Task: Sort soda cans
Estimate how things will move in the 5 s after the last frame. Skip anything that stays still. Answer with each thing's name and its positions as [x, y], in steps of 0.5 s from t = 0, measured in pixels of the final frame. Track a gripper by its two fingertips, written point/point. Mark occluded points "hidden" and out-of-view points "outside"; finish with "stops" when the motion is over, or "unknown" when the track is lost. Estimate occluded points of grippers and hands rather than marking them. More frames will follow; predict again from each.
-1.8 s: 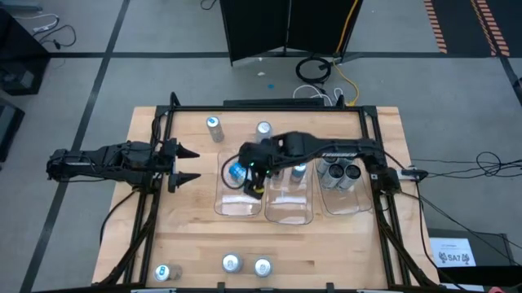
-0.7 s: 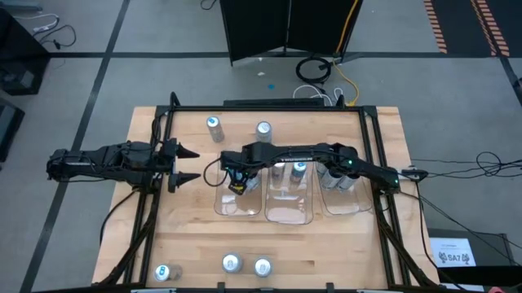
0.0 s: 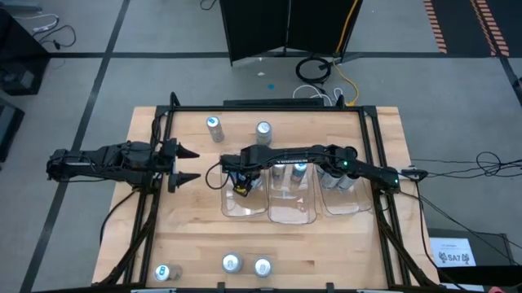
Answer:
blue soda can: [251, 180] [246, 171] [248, 155] stops
robot's left gripper: [201, 157]/[201, 175] [201, 157]/[201, 175] [201, 157]/[201, 175] [201, 157]/[201, 175] [200, 155]/[203, 169] [200, 151]/[203, 165] [200, 150]/[204, 164] [205, 149]/[208, 163] [213, 152]/[214, 169] [217, 149]/[217, 172] [221, 141]/[223, 156]
robot's right gripper: [245, 184]/[252, 172] [241, 177]/[249, 166] [245, 163]/[255, 151] [246, 168]/[256, 156] [249, 170]/[260, 158] [249, 168]/[260, 157] [249, 168]/[260, 157] [249, 168]/[260, 157] [249, 169]/[260, 158] [248, 169]/[261, 158] [244, 163]/[257, 156]

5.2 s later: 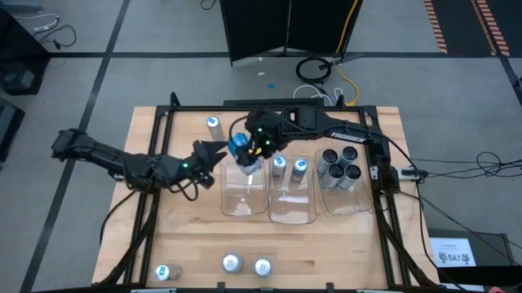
blue soda can: [245, 154] [239, 159] [234, 165] [234, 165] [235, 164] [232, 158] [225, 149] [221, 146] [221, 154] [219, 162] [217, 169]
robot's left gripper: [228, 143]/[227, 153] [236, 147]/[236, 156] [236, 147]/[236, 155] [235, 145]/[236, 154] [235, 145]/[237, 154] [230, 139]/[236, 152] [226, 137]/[238, 152] [223, 136]/[236, 149] [226, 149]/[236, 164] [221, 158]/[229, 175] [222, 163]/[228, 181]
robot's right gripper: [239, 160]/[251, 155] [232, 167]/[243, 163] [227, 169]/[238, 165] [226, 167]/[238, 164] [226, 169]/[240, 163] [231, 157]/[245, 153] [279, 136]/[297, 125] [286, 165]/[303, 145] [253, 195]/[262, 173] [247, 175]/[255, 153] [245, 173]/[252, 149]

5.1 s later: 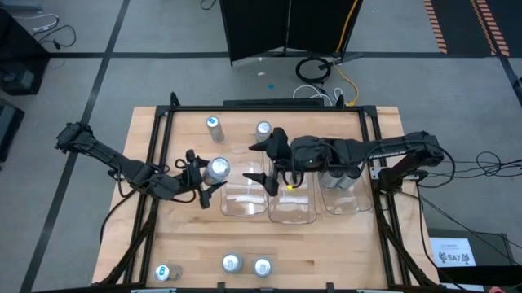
blue soda can: [216, 171] [216, 171] [216, 173] [216, 173] [216, 173] [220, 171] [226, 168] [231, 166] stops
robot's left gripper: [222, 163]/[228, 181] [222, 163]/[228, 181] [222, 164]/[228, 183] [223, 165]/[228, 184] [223, 165]/[228, 183] [223, 165]/[229, 183] [224, 163]/[229, 184] [215, 159]/[222, 180] [204, 156]/[207, 178] [205, 160]/[207, 182] [205, 161]/[206, 183]
robot's right gripper: [244, 172]/[250, 147] [226, 172]/[229, 145] [221, 180]/[223, 154] [215, 181]/[217, 160] [216, 181]/[218, 161] [217, 181]/[218, 162] [217, 183]/[219, 164] [228, 175]/[233, 158] [227, 168]/[235, 155] stops

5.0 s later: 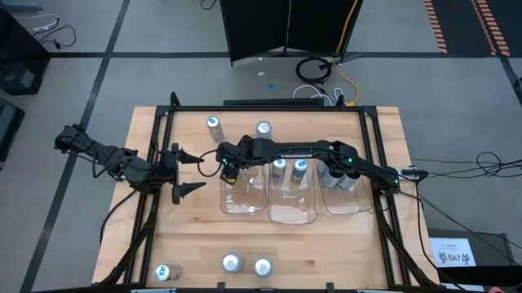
blue soda can: [263, 134] [263, 134] [263, 134] hidden [263, 134] [264, 134] [266, 135] [268, 135] hidden [251, 158] [251, 159]
robot's left gripper: [205, 161]/[206, 183] [205, 161]/[206, 183] [205, 161]/[207, 183] [205, 160]/[207, 182] [200, 148]/[207, 169] [198, 145]/[207, 165] stops
robot's right gripper: [226, 168]/[235, 154] [226, 169]/[235, 153] [229, 165]/[240, 147] [247, 140]/[266, 129] [260, 126]/[278, 117] [257, 130]/[273, 120] [259, 134]/[271, 126] [261, 128]/[273, 120] [254, 151]/[262, 138] [248, 165]/[254, 152] [247, 165]/[253, 152]

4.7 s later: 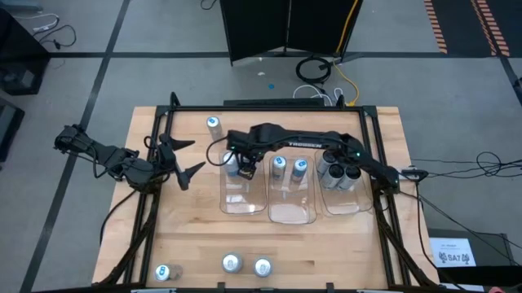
robot's left gripper: [196, 142]/[206, 162] [196, 142]/[206, 162] [196, 142]/[206, 162] [196, 142]/[206, 162] [196, 142]/[206, 162] [192, 138]/[204, 157] [190, 134]/[203, 149] [199, 121]/[212, 134] [199, 106]/[215, 115] [199, 103]/[216, 113] [204, 114]/[220, 122]
robot's right gripper: [246, 165]/[252, 152] [245, 165]/[253, 150] [246, 167]/[256, 150] [243, 156]/[253, 138] [205, 128]/[216, 110] [210, 113]/[222, 97] [230, 130]/[242, 115] [243, 146]/[253, 129] [261, 149]/[272, 130] [280, 161]/[293, 142] [307, 162]/[316, 146]

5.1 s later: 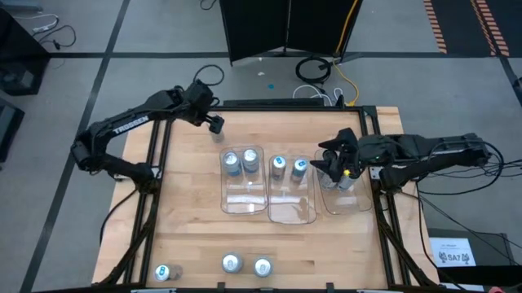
slim blue and silver can: [215, 129] [215, 129] [215, 129] [215, 129] [217, 126] [232, 119] [263, 122] [280, 150] [283, 169] [281, 170] [281, 172]
robot's left gripper: [205, 117]/[220, 125] [205, 119]/[221, 126] [206, 118]/[223, 124] [208, 120]/[221, 125] [208, 125]/[219, 128] [217, 106]/[228, 109] [258, 112]/[264, 123] [277, 141]/[281, 154] [282, 162]/[283, 176] stops
robot's right gripper: [310, 161]/[318, 145] [311, 162]/[319, 144] [312, 163]/[319, 145] [312, 163]/[319, 145] [312, 163]/[319, 145] [312, 163]/[319, 145] [312, 163]/[320, 145] [317, 155]/[325, 138] [322, 152]/[330, 135] stops

